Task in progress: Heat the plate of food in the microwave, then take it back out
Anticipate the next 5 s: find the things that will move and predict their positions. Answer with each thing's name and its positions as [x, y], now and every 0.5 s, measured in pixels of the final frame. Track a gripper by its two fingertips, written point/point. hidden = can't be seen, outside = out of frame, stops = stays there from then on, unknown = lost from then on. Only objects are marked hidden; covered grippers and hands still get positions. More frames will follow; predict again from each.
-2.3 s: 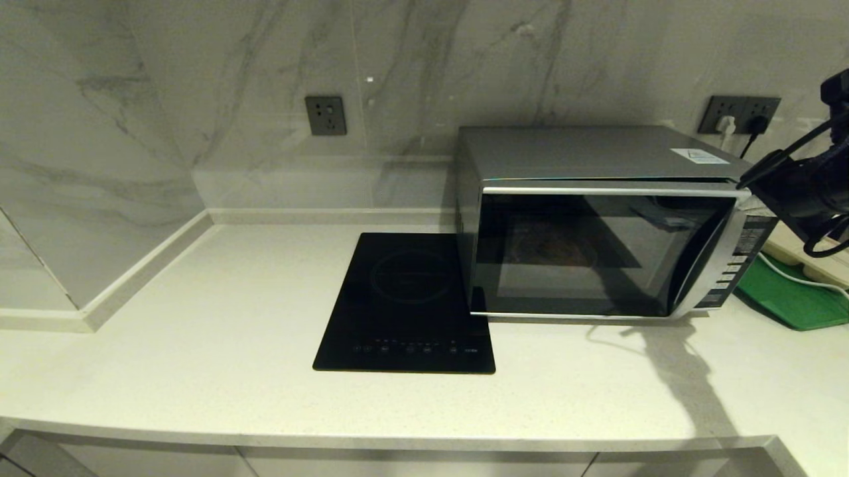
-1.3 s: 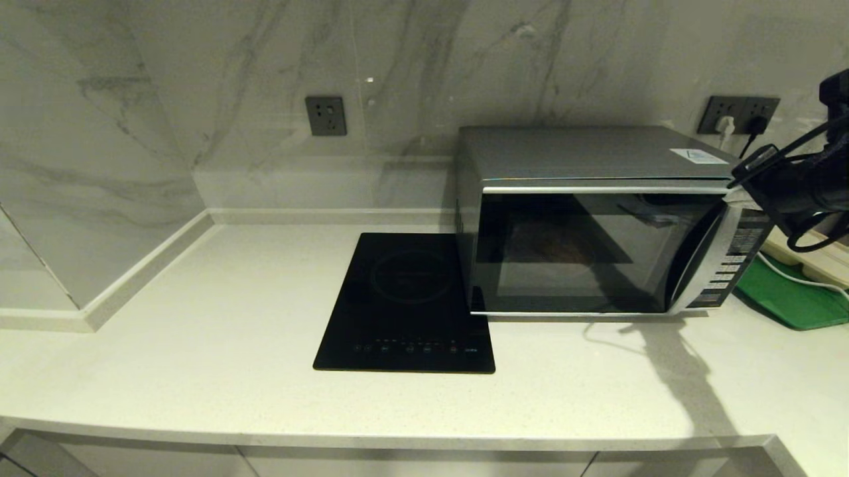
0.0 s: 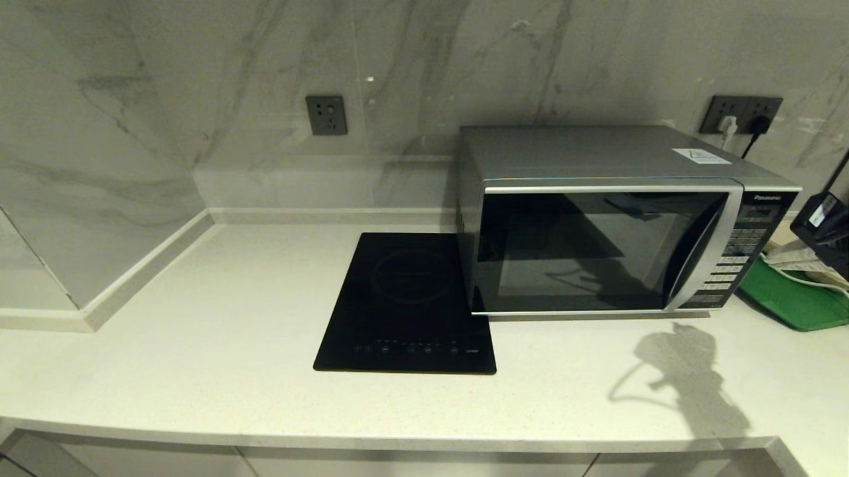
robot's right gripper: [772, 257]/[773, 258] [797, 321]/[798, 322] [767, 364]/[767, 366] [753, 338]/[753, 339] [728, 307]/[728, 308] [706, 303]/[706, 304] [707, 300]/[707, 301] [708, 297]/[709, 298] [708, 297]/[708, 297] [720, 307]/[721, 308] [775, 334]/[775, 335]

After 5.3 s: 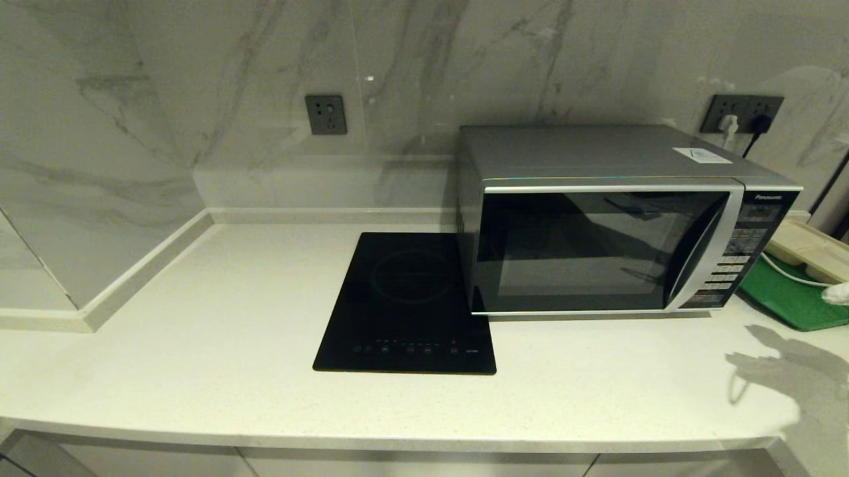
robot's right gripper: [824, 297]/[825, 298] outside outside outside outside outside outside outside outside [820, 256]/outside [736, 279]/[809, 282]

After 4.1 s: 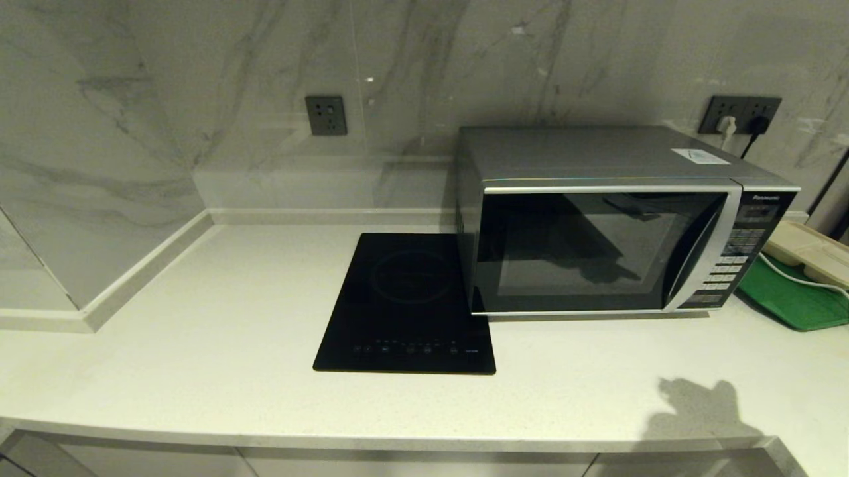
microwave door: [594, 248] [594, 248] [594, 248] [594, 248] [594, 248] [594, 248] [594, 248] [594, 248] [597, 248] [602, 251] [612, 259]
robot's right gripper: outside [786, 265]/[846, 267] [722, 277]/[797, 281] [685, 265]/[757, 272] [684, 262]/[755, 270] [687, 259]/[756, 269] [692, 258]/[763, 270] [702, 261]/[773, 275] [714, 261]/[787, 277] [720, 263]/[796, 281] [724, 269]/[808, 288]

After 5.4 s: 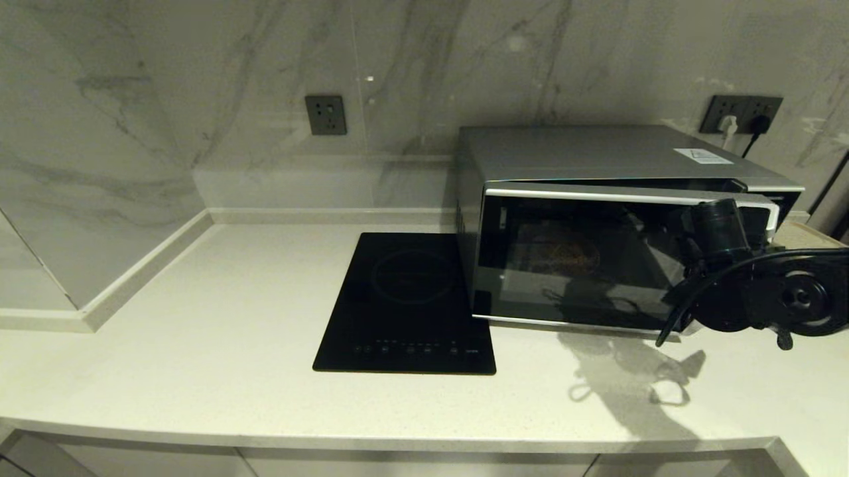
microwave door: [612, 260] [612, 260] [612, 260] [612, 260] [612, 260] [609, 258] [612, 260] [634, 282] [651, 314] [636, 333] [590, 346]
robot's right gripper: [706, 272]/[791, 290] [697, 271]/[750, 279] [748, 200]/[750, 201] [714, 179]/[716, 180] [713, 181]/[715, 182] [708, 191]/[709, 192] [706, 197]/[708, 198] [742, 196]/[743, 197] [787, 181]/[788, 182] [776, 252]/[778, 253] [758, 348]/[760, 349]

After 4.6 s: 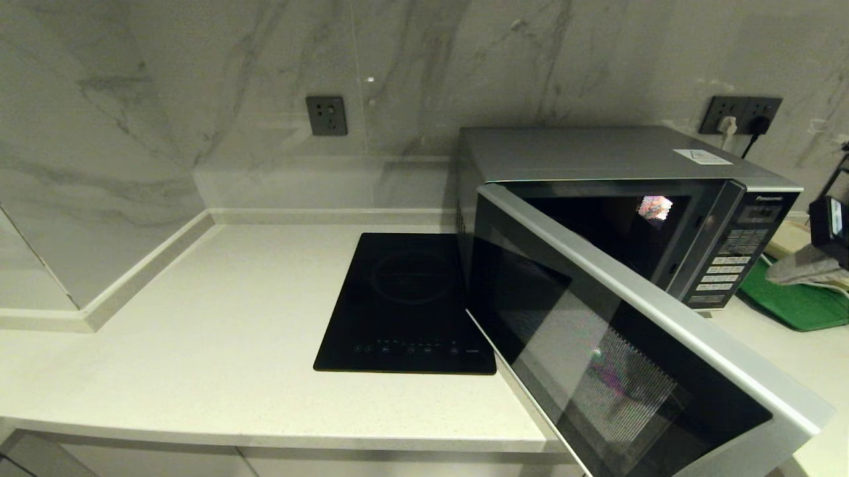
microwave door: [633, 337] [579, 349] [524, 350] [515, 350] [524, 350] stops
robot's right gripper: [772, 275]/[774, 276] [746, 351]/[748, 352] [644, 292]/[645, 293] [591, 284]/[593, 285] [580, 282]/[601, 298] [573, 280]/[609, 309] stops

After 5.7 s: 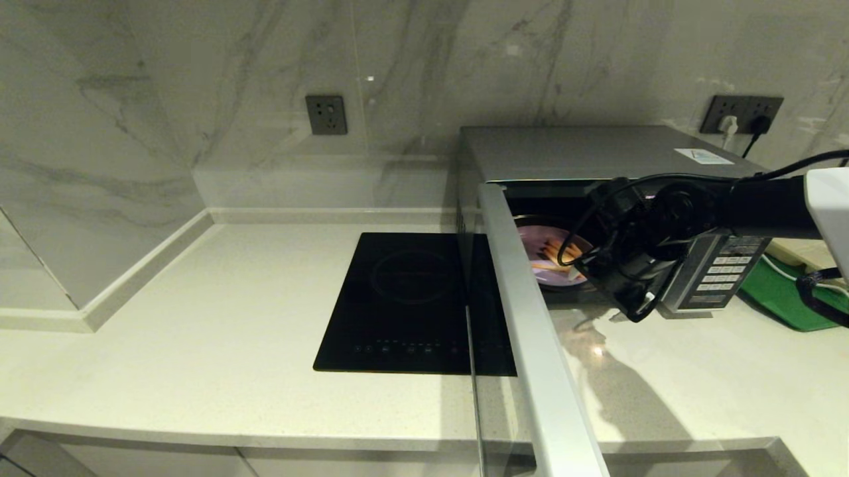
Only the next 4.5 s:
purple plate of food: [553, 256] [556, 257] [556, 257] [556, 257] [554, 260] [551, 263] [551, 267] [563, 273] [575, 278] [615, 296]
robot's right gripper: [576, 278]/[616, 316] [577, 278]/[618, 317] [574, 281]/[615, 319] [573, 280]/[612, 318] [573, 282]/[612, 319] [583, 288]/[603, 307] [594, 287]/[595, 288] [601, 281]/[602, 282] [618, 295]/[619, 296] [672, 323]/[673, 324]

